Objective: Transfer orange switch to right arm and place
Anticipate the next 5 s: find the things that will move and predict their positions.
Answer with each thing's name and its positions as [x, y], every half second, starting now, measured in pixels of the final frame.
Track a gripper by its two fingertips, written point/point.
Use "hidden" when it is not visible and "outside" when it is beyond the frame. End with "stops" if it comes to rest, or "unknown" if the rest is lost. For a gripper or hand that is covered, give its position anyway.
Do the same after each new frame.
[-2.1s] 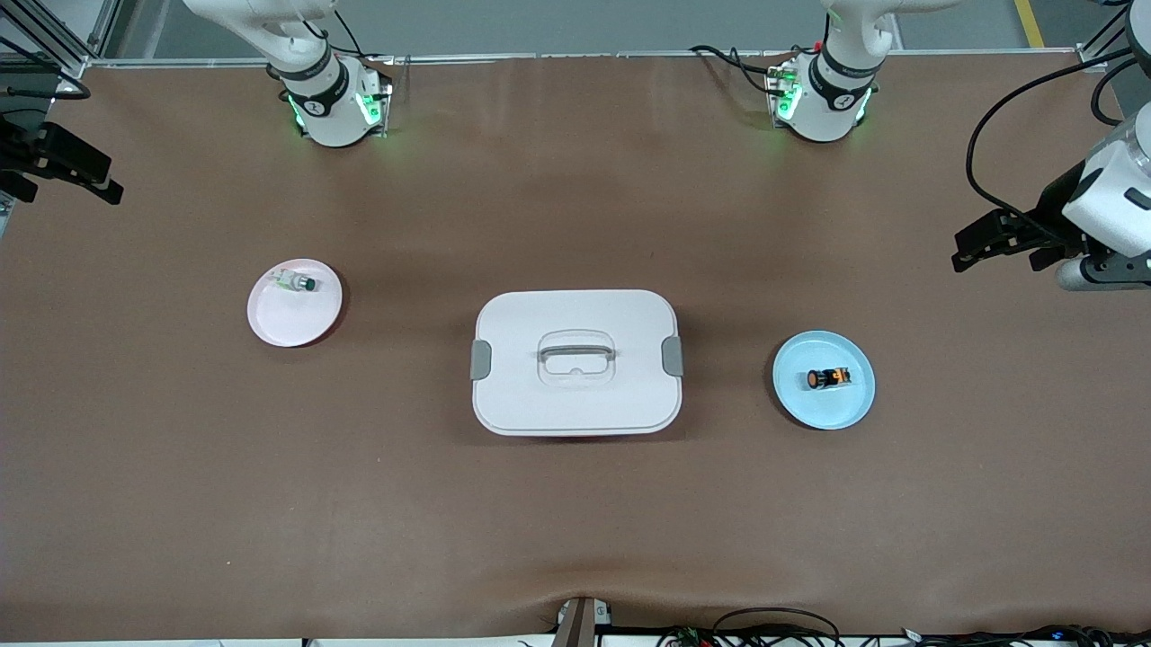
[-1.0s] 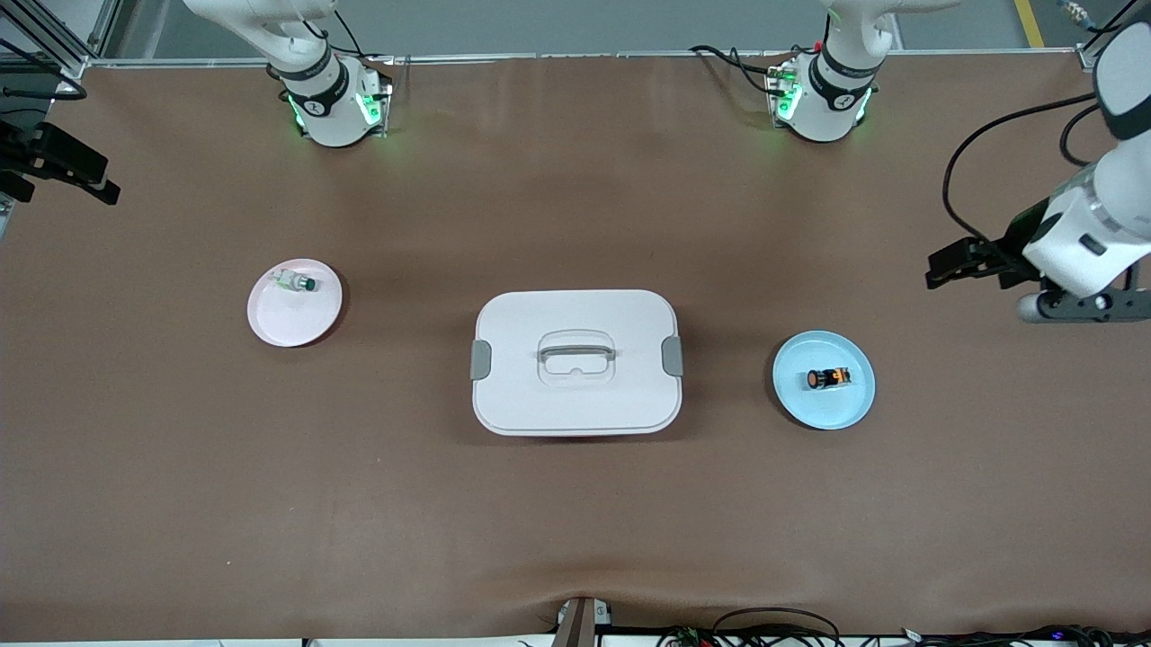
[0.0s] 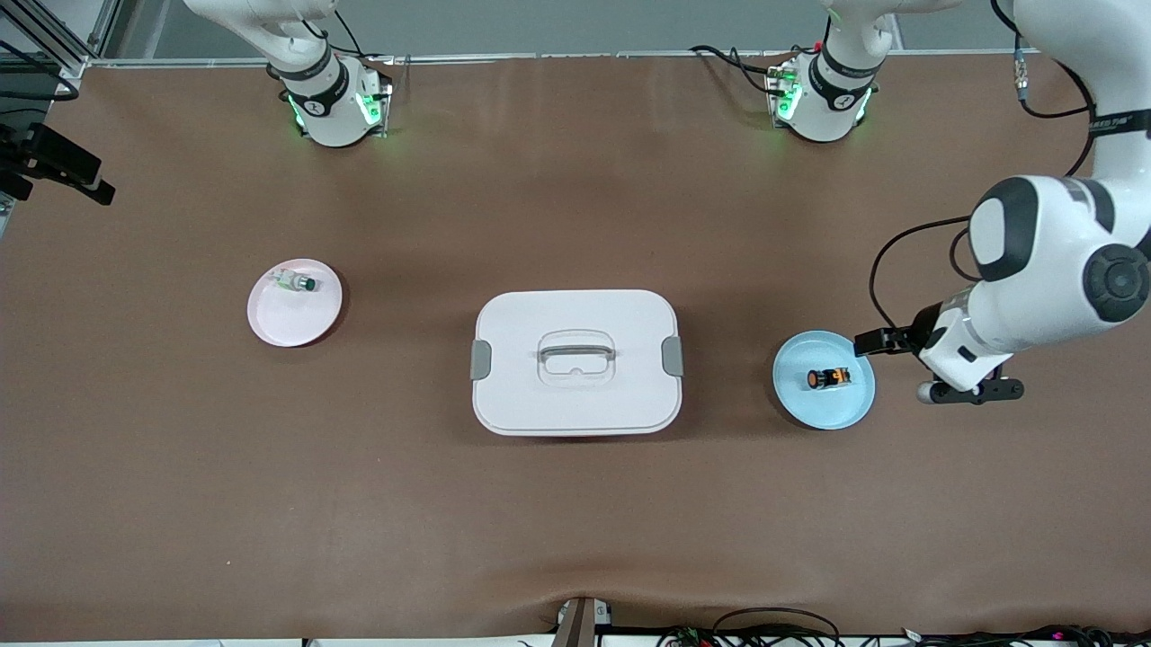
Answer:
orange and black switch: [829, 377] [829, 377] [829, 377] [829, 377] [829, 377] [829, 377] [829, 377] [831, 373] [840, 338] [820, 306] [751, 257]
robot's left gripper: [857, 351]/[910, 348] [828, 372]/[875, 366] [819, 376]/[866, 373] [813, 376]/[860, 372] [807, 380]/[853, 377] [805, 379]/[850, 376] [804, 380]/[838, 376] [808, 379]/[842, 374] [815, 342]/[850, 332] [800, 313]/[834, 294] [725, 279]/[753, 246]
robot's right gripper: [31, 193]/[108, 197] [31, 189]/[108, 193] [32, 189]/[109, 193] [32, 188]/[108, 193] [34, 186]/[110, 192] [36, 186]/[112, 191] [33, 189]/[109, 194] [30, 191]/[106, 197] [35, 173]/[112, 178] [85, 170]/[158, 167] [161, 210]/[221, 202]

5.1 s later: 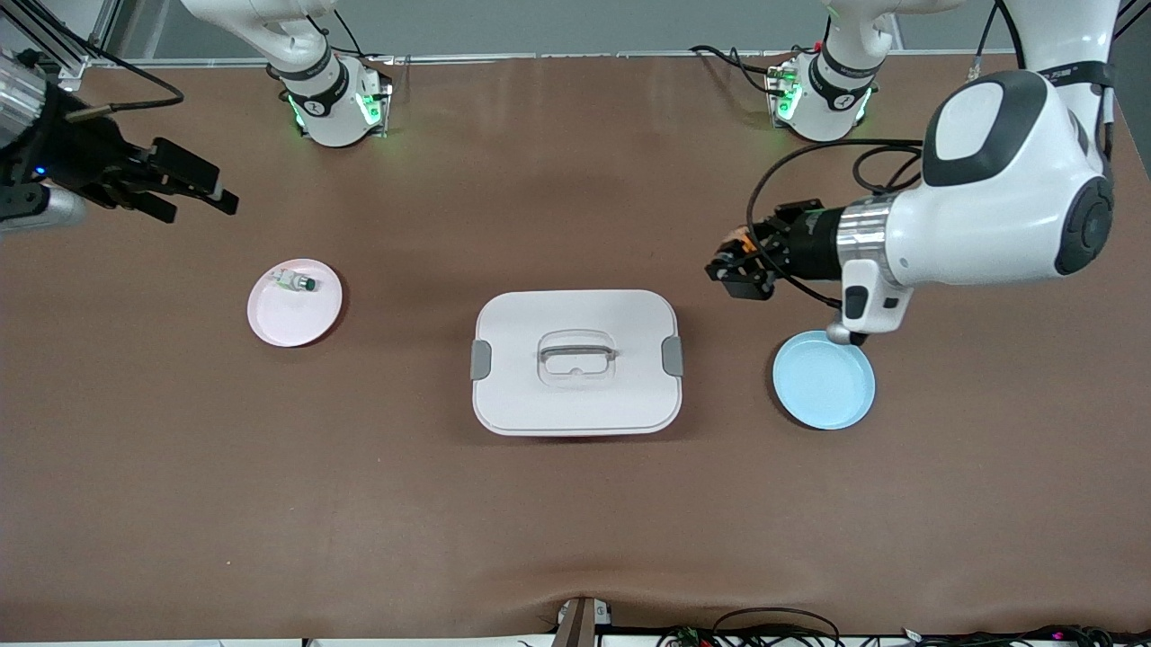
orange and black switch: [739, 248] [660, 220] [579, 200] [521, 186] [511, 182] [511, 182] [511, 182] [511, 182] [511, 182] [506, 186] [471, 208]
robot's left gripper: [710, 271]/[738, 236] [639, 255]/[659, 211] [554, 247]/[564, 197] [498, 233]/[506, 184] [488, 226]/[497, 179] [487, 226]/[496, 178] [487, 226]/[496, 178] [486, 225]/[496, 178] [486, 225]/[495, 177] [488, 232]/[500, 168] [496, 242]/[518, 188]
robot's right gripper: [175, 215]/[233, 207] [274, 210]/[322, 203] [390, 158]/[437, 149] [452, 156]/[502, 142] [460, 189]/[510, 179] [464, 202]/[514, 194] [481, 212]/[530, 206] [507, 210]/[531, 206] [509, 209]/[530, 206] [509, 209]/[530, 205] [483, 217]/[506, 210]

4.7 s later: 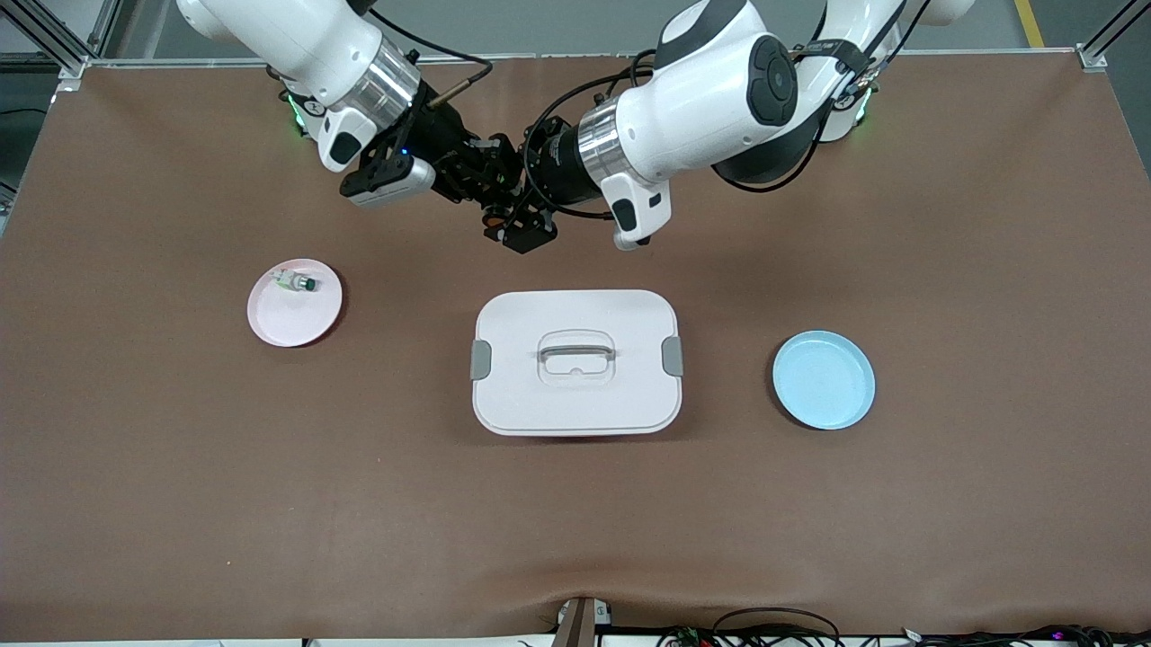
orange and black switch: [504, 189] [445, 224] [387, 239] [326, 258] [282, 273] [267, 284] [279, 298] [289, 306] stops
robot's left gripper: [489, 234]/[502, 171] [512, 259]/[542, 212] [574, 278]/[619, 243] [676, 307]/[725, 276] [731, 338]/[783, 307] [793, 372]/[841, 337] [821, 379]/[874, 349] [848, 378]/[909, 361] [868, 373]/[929, 366] [903, 367]/[967, 366] [916, 339]/[984, 340]
robot's right gripper: [505, 211]/[527, 206] [451, 224]/[474, 214] [380, 243]/[403, 228] [308, 268]/[326, 248] [271, 287]/[283, 266] [256, 301]/[264, 281] [271, 316]/[278, 298] [282, 320]/[289, 303] [290, 318]/[296, 302] [287, 325]/[296, 300] [282, 333]/[296, 294]

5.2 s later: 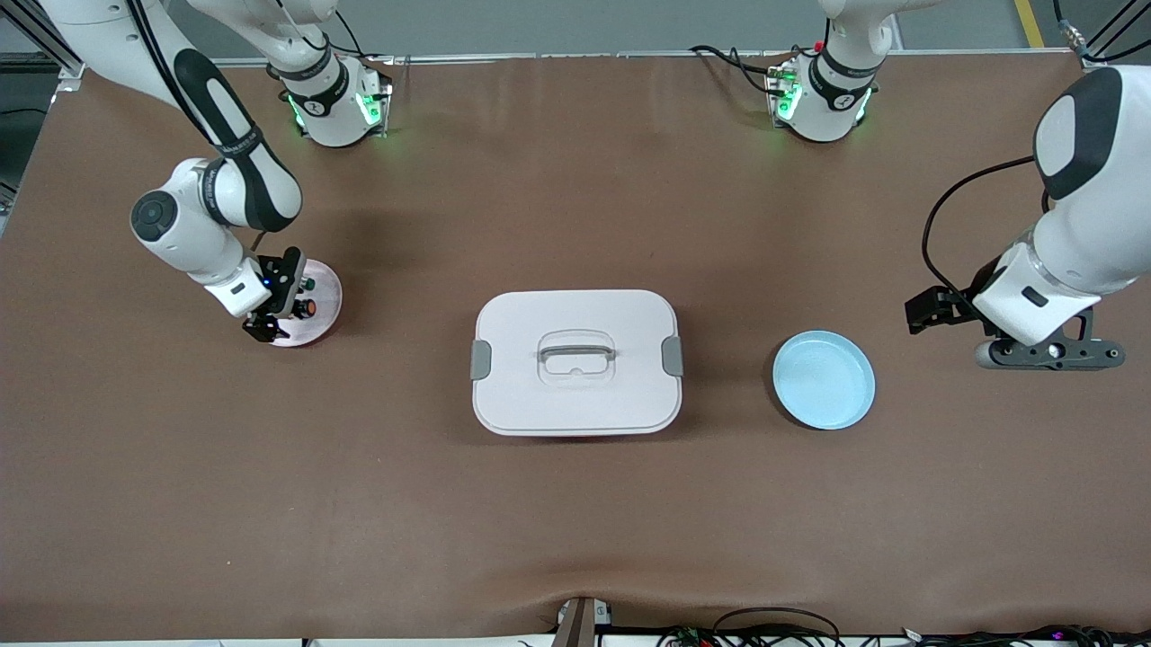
robot's left gripper: [914, 328]/[983, 329] [920, 318]/[992, 320] [933, 293]/[1008, 293] [938, 282]/[1015, 282] [940, 276]/[1017, 275] [952, 272]/[1032, 271] stops
robot's right gripper: [282, 335]/[295, 294] [264, 334]/[278, 288] [202, 312]/[225, 261] [148, 256]/[205, 224] [73, 238]/[146, 224] [15, 226]/[96, 222] [9, 193]/[87, 189] [14, 190]/[94, 185] [9, 192]/[88, 189] [10, 191]/[89, 188] [3, 185]/[80, 187]

